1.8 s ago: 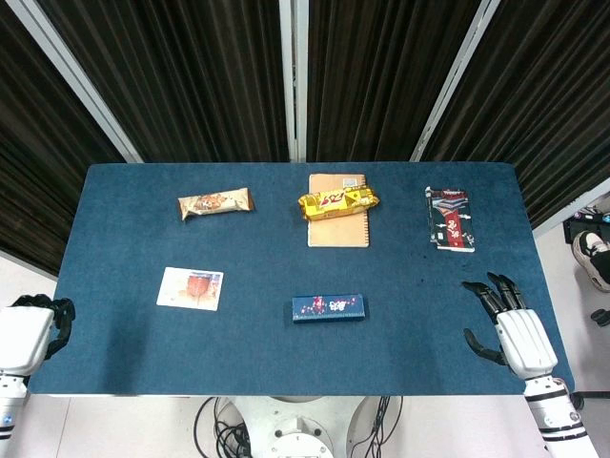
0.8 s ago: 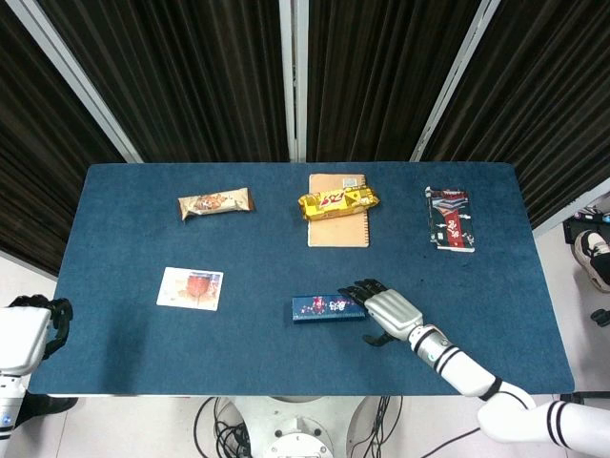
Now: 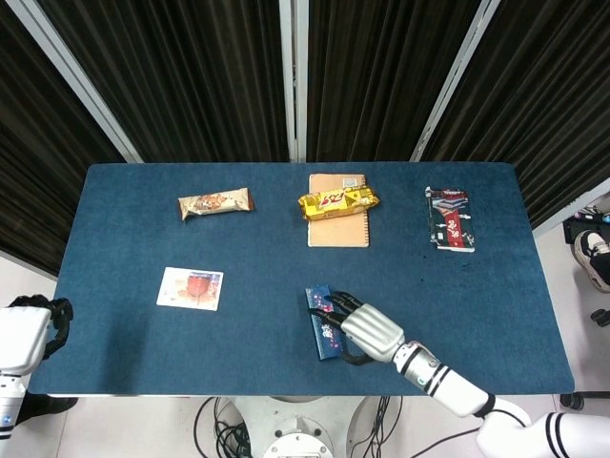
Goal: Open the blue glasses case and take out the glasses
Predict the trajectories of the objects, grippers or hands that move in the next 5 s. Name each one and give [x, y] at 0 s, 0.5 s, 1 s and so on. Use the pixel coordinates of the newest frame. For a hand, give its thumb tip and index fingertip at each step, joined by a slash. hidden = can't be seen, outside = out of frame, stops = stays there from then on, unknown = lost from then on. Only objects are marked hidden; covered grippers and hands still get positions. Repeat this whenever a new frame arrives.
blue glasses case: [324, 323] [325, 323] [339, 324] [344, 319] [344, 307] [345, 301] [346, 301] [348, 301] [344, 297] [342, 284] [342, 284]
right robot hand: [341, 353]/[309, 310] [314, 322]/[281, 295] [349, 329]/[318, 289] [351, 333]/[319, 283] [345, 323]/[317, 274] [351, 315]/[331, 281] [352, 315]/[334, 287] [353, 313]/[336, 286] [350, 307]/[332, 281] [338, 276]/[318, 249] [350, 312]/[322, 260]

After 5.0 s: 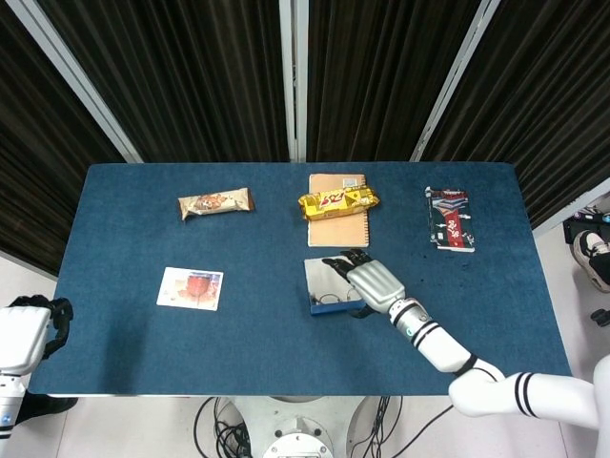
blue glasses case: [342, 284] [342, 284] [338, 284] [306, 285] [299, 285] [312, 296] [322, 308] [330, 312] [347, 325] [362, 341] [362, 341]
thin-framed glasses: [342, 298] [342, 298] [338, 297] [309, 298] [302, 298] [307, 303] hidden hidden [335, 319] [355, 323] [355, 323]
right robot hand: [350, 312]/[322, 260] [373, 311]/[351, 269] [385, 310]/[368, 277] [355, 308]/[334, 278] [343, 308]/[319, 279] [338, 331]/[309, 304] [314, 334]/[283, 307] [305, 313]/[276, 288] [334, 307]/[307, 280] [363, 316]/[341, 291] [358, 318]/[343, 305]

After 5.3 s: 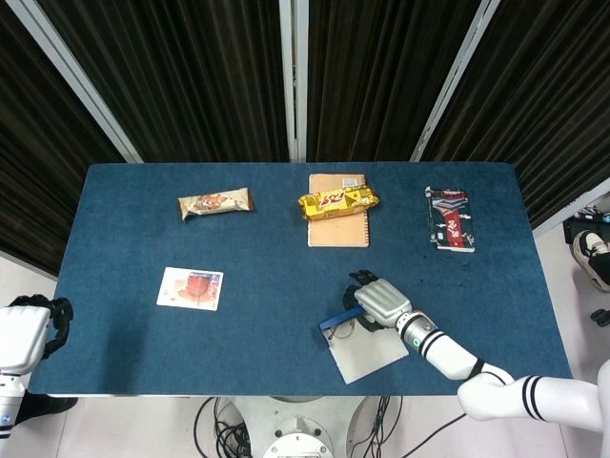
blue glasses case: [362, 341] [363, 337] [340, 300] [329, 281] stops
thin-framed glasses: [355, 323] [355, 320] [334, 289] [327, 285] [335, 306] [335, 305] [335, 305] [320, 315] [295, 332] [277, 326] [277, 326]
right robot hand: [358, 318]/[346, 306] [356, 314]/[344, 303] [335, 283]/[323, 271] [327, 263]/[317, 251] [325, 274]/[315, 256] [330, 299]/[315, 269] [339, 309]/[331, 300] [323, 315]/[317, 310] [299, 330]/[291, 323] [305, 321]/[271, 285] [432, 302]/[422, 252]

